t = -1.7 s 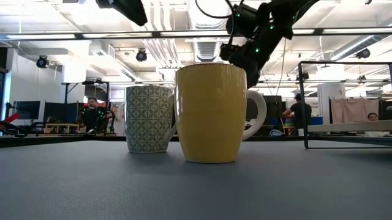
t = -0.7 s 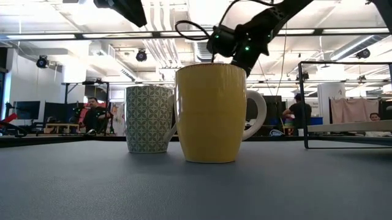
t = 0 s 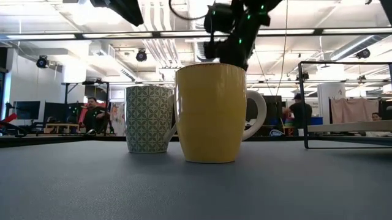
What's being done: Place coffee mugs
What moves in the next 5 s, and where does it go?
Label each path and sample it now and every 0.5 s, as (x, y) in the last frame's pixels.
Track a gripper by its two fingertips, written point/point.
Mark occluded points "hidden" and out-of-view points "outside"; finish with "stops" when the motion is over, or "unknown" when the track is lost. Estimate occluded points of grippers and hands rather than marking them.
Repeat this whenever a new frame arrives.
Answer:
white mug with gray pattern: hidden (274, 93) (297, 73) (349, 63) hidden hidden hidden hidden hidden hidden hidden
robot's left gripper: (139, 26)/(142, 24) (138, 26)/(141, 25) (140, 26)/(143, 24) (148, 19)/(151, 17) (148, 19)/(152, 16) (147, 24)/(151, 21) (149, 27)/(153, 24) (152, 32)/(156, 30) stops
robot's right gripper: (223, 93)/(223, 93) (240, 77)/(240, 77) (293, 61)/(293, 61) (351, 44)/(351, 45) outside outside outside outside outside outside outside

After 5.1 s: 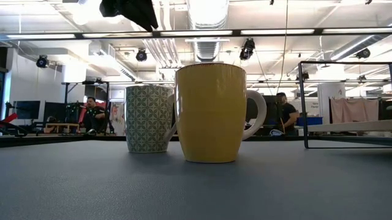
pink patterned mug: hidden hidden hidden hidden hidden hidden hidden hidden hidden (250, 72) (286, 58)
robot's left gripper: (153, 31)/(157, 28) (152, 39)/(155, 36) (129, 73)/(133, 72) (131, 83)/(135, 83) (130, 73)/(134, 72) (113, 51)/(115, 50) (104, 22)/(105, 19) (99, 15)/(100, 12) (98, 17)/(99, 14) stops
robot's right gripper: outside outside outside outside (336, 11)/(341, 16) (288, 28)/(294, 33) (256, 67)/(263, 72) (233, 92)/(241, 96) (234, 102)/(236, 103) (247, 83)/(247, 84) (300, 52)/(300, 53)

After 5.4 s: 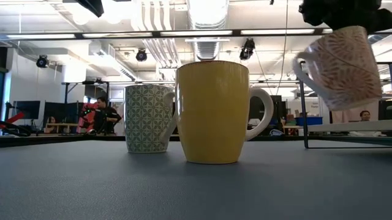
pink patterned mug: (342, 68) (364, 75) (381, 81) (387, 83) (390, 82) hidden hidden (387, 92) stops
robot's left gripper: (101, 17)/(103, 15) (107, 15)/(110, 13) (111, 12)/(115, 9) (111, 12)/(115, 9) (116, 17)/(120, 14) (120, 22)/(125, 19) (122, 21)/(127, 18) (122, 21)/(127, 18) (121, 21)/(126, 19) (120, 22)/(124, 19) (114, 24)/(117, 21)
robot's right gripper: (344, 59)/(344, 59) (371, 52)/(371, 52) (390, 69)/(390, 69) outside outside outside outside outside (372, 58)/(372, 60) (375, 62)/(381, 65) (380, 77)/(387, 79)

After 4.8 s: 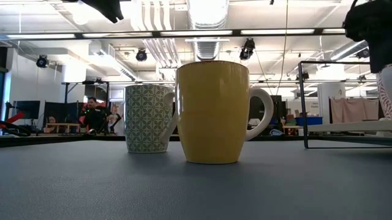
robot's left gripper: (118, 23)/(122, 20) (110, 21)/(114, 19) (109, 21)/(113, 18) (109, 20)/(113, 18) (109, 20)/(113, 18) (110, 21)/(114, 19) (107, 23)/(110, 20) (102, 18)/(104, 15) (95, 11)/(96, 7) (94, 9)/(94, 6) (91, 7)/(91, 3)
robot's right gripper: (378, 76)/(386, 78) outside outside outside outside (349, 31)/(351, 37) (314, 50)/(318, 56) (267, 51)/(274, 61) (246, 76)/(253, 84) (228, 79)/(234, 85) (216, 93)/(222, 97)

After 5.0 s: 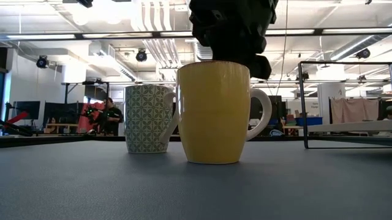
yellow mug: (219, 112) (247, 95) (307, 56) (350, 50) (383, 66) hidden hidden (391, 55) hidden hidden hidden
robot's left gripper: (91, 7)/(91, 3) (91, 7)/(91, 3) (93, 6)/(94, 2) (100, 5)/(102, 1) (101, 5)/(103, 2) (104, 4)/outside stops
robot's right gripper: (216, 93)/(222, 97) (252, 98)/(252, 98) (300, 54)/(300, 54) (342, 53)/(342, 53) (365, 55)/(365, 55) outside outside outside outside outside outside

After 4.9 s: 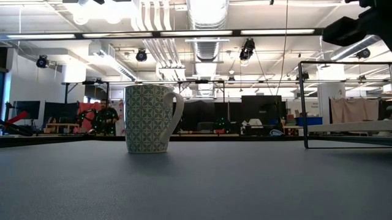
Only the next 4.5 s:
green patterned mug: (151, 119) (151, 119) (151, 119) (151, 119) (151, 119) (151, 119) (165, 117) (208, 104) (230, 93) (235, 95)
robot's left gripper: (104, 4)/outside (105, 4)/outside (107, 10)/(111, 5) (111, 40)/(115, 37) (137, 80)/(140, 79) (145, 96)/(148, 95) (160, 108)/(161, 108) (197, 95)/(197, 95) (214, 87)/(215, 87) (218, 94)/(218, 94)
robot's right gripper: outside outside (381, 24)/(370, 30) (360, 29)/(354, 36) (359, 28)/(354, 36) (359, 28)/(353, 36) (358, 28)/(352, 35) (335, 38)/(335, 44) (291, 37)/(295, 44) (270, 50)/(275, 57)

